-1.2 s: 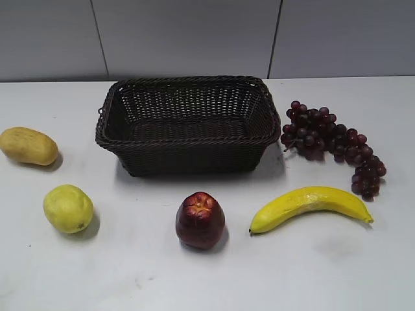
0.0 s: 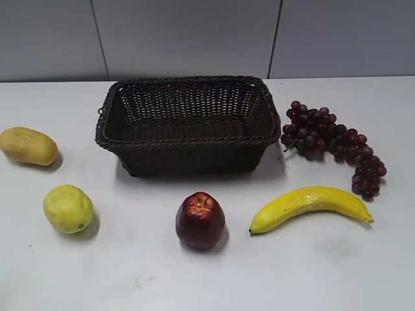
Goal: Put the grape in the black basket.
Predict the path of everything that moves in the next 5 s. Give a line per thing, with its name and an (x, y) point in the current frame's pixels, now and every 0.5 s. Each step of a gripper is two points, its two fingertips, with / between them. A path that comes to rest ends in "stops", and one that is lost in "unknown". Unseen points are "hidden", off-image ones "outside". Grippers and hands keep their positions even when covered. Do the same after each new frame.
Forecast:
bunch of dark red grapes: (333, 144) (333, 144) (333, 144) (333, 144) (333, 144) (331, 142) (328, 136) (301, 71) (249, 46) (213, 89) (214, 122)
robot's right gripper: outside outside (396, 113)/outside (331, 119)/(366, 115) (318, 131)/(348, 124) (314, 138)/(332, 133) (315, 133)/(327, 130) (312, 43)/(325, 40) (227, 7)/(241, 3) (211, 99)/(222, 94) (203, 114)/(225, 104)

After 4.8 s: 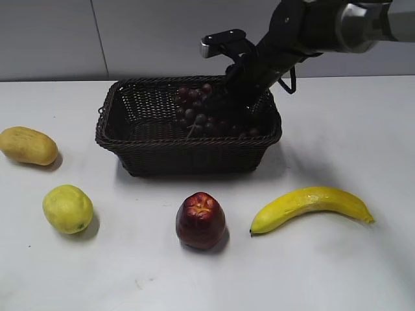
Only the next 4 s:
robot's right gripper: (210, 117)/(220, 112) (220, 83)/(248, 73) (328, 18)/(365, 15) (386, 52)/outside outside outside outside outside outside

